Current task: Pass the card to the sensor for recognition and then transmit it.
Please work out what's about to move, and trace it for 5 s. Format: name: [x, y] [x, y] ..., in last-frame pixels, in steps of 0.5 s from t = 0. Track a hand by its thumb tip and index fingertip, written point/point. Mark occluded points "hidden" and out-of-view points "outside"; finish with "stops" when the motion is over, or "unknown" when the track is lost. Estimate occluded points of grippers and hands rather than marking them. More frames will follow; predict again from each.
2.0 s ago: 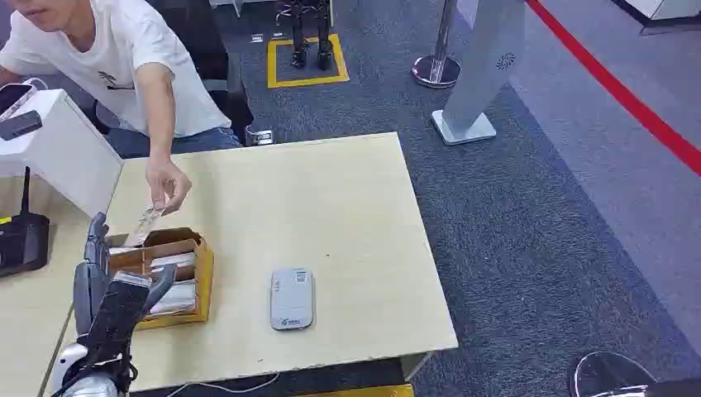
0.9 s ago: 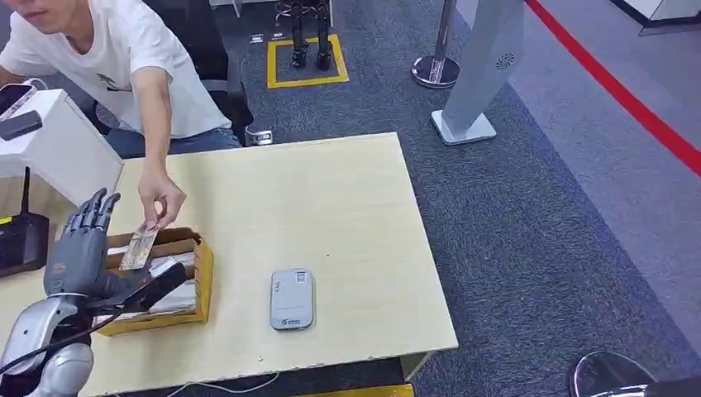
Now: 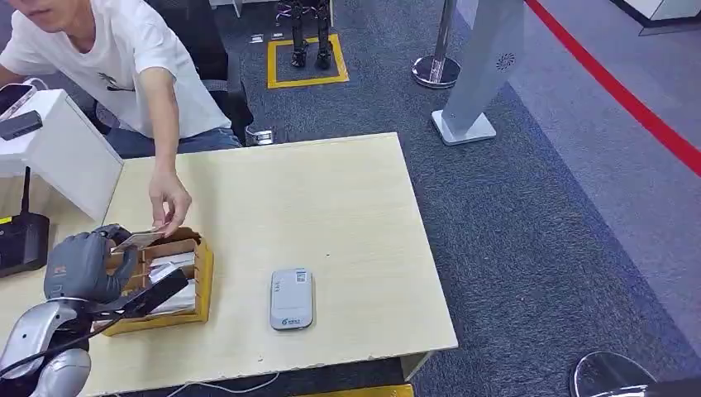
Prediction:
gold patterned card: [139, 239] [140, 240] [161, 229] [204, 242] [218, 256] [251, 253] [254, 266] [257, 280] [260, 293] [246, 278] [258, 264]
left robot hand: [133, 249]/[129, 236] [135, 250]/[131, 237] [156, 236]/[152, 224] [199, 249]/[197, 237] [214, 261]/[211, 249] [245, 259]/[243, 247] [249, 272]/[247, 260] [253, 286]/[250, 274] [256, 299]/[254, 287] [243, 285]/[241, 274] [254, 272]/[251, 259]
human hand on the right: [159, 225]/[165, 235] [131, 167]/[130, 172] [121, 173]/[121, 182] stops

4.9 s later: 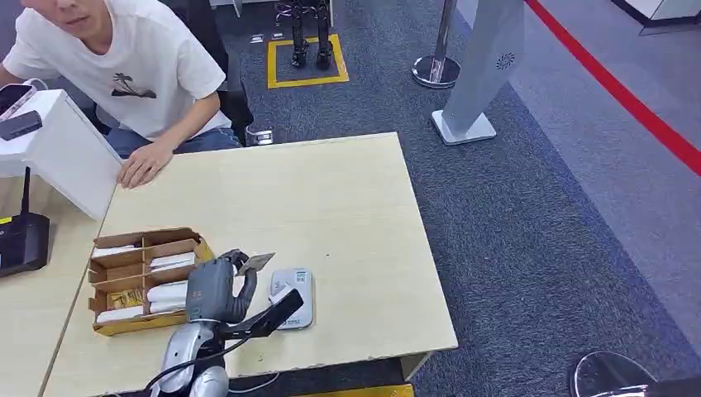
gold patterned card: [255, 263] [271, 267] [277, 279] [282, 287] [276, 284] [225, 256] [134, 227] [76, 209] [72, 213] [77, 170] [108, 175]
left robot hand: [251, 271]/[249, 259] [266, 274]/[263, 262] [272, 287]/[269, 275] [278, 294]/[274, 283] [273, 291]/[269, 280] [221, 265]/[214, 256] [131, 236]/[123, 227] [77, 217]/[67, 207] [71, 220]/[62, 211] [96, 223]/[36, 179] [103, 214]/[30, 169]
human hand on the right: [118, 174]/[119, 183] [118, 174]/[119, 183] [118, 174]/[119, 183] [118, 174]/[119, 183] [118, 174]/[120, 183] [120, 174]/[122, 183] [125, 156]/[128, 163] [83, 190]/[94, 202] [90, 195]/[92, 205] [92, 157]/[95, 169] [111, 162]/[112, 172]

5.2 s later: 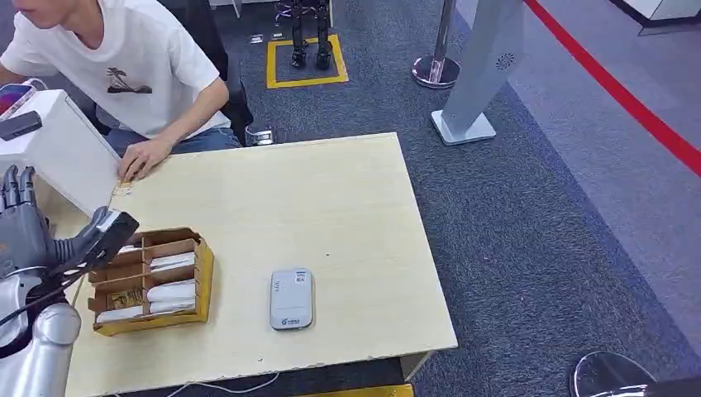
left robot hand: [104, 209]/[30, 168] [139, 253]/[66, 204] [174, 296]/[103, 240] [193, 335]/[132, 272] [150, 355]/[130, 286] [139, 353]/[133, 282] [147, 334]/[142, 265] [170, 322]/[164, 254] [184, 327]/[176, 259] [176, 351]/[168, 281] [165, 364]/[156, 293]
human hand on the left: outside outside outside [16, 82]/[22, 62] [5, 81]/[19, 72] [8, 79]/[24, 71] [7, 75]/[25, 68] [11, 74]/[28, 70] [13, 73]/[32, 69] [5, 78]/[16, 72] [10, 84]/[25, 77]

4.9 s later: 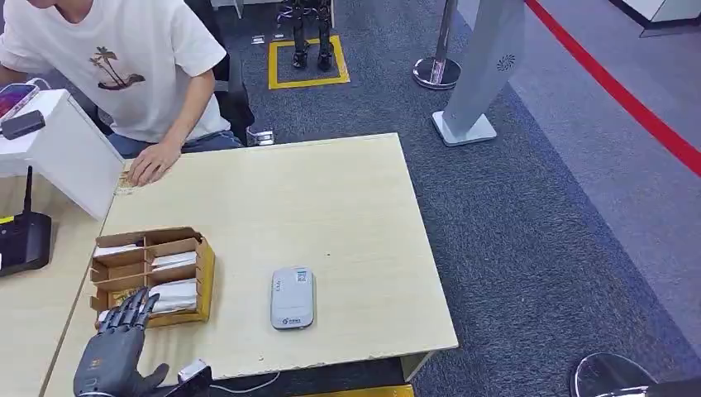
yellow patterned card: [126, 298] [126, 298] [126, 298] [126, 298] [126, 298] hidden hidden hidden [156, 308] [140, 299] [99, 281]
left robot hand: [165, 366]/[157, 295] [163, 356]/[151, 286] [164, 351]/[153, 282] [157, 349]/[143, 279] [149, 347]/[134, 276] [152, 338]/[140, 280] [156, 330]/[147, 284] [151, 315]/[151, 304] [148, 313]/[152, 302] [126, 305]/[133, 294] [80, 290]/[86, 277]
human hand on the left: [9, 83]/[22, 79] [14, 86]/[35, 68] [11, 81]/[23, 69] [11, 82]/[23, 72] [11, 82]/[23, 75] [11, 83]/[24, 75] [11, 83]/[25, 76] [9, 82]/[20, 75] [11, 81]/[14, 64] [7, 80]/[4, 59] outside

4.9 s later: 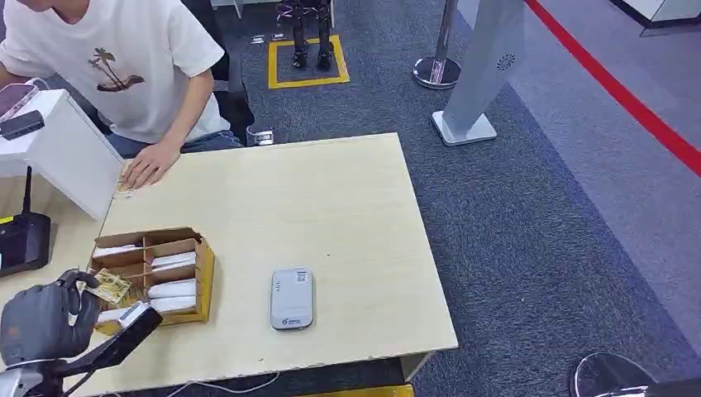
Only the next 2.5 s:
yellow patterned card: [108, 286] [64, 258] [88, 203] [117, 185] [122, 177] [125, 172]
left robot hand: [89, 295]/[95, 282] [44, 270]/[48, 257] [69, 207]/[73, 197] [105, 196]/[107, 185] [119, 214]/[114, 189] [127, 225]/[118, 191]
human hand on the right: [123, 175]/[123, 186] [127, 157]/[130, 166] [96, 172]/[124, 197] [121, 178]/[131, 185] [128, 168]/[134, 176] [133, 162]/[136, 170]

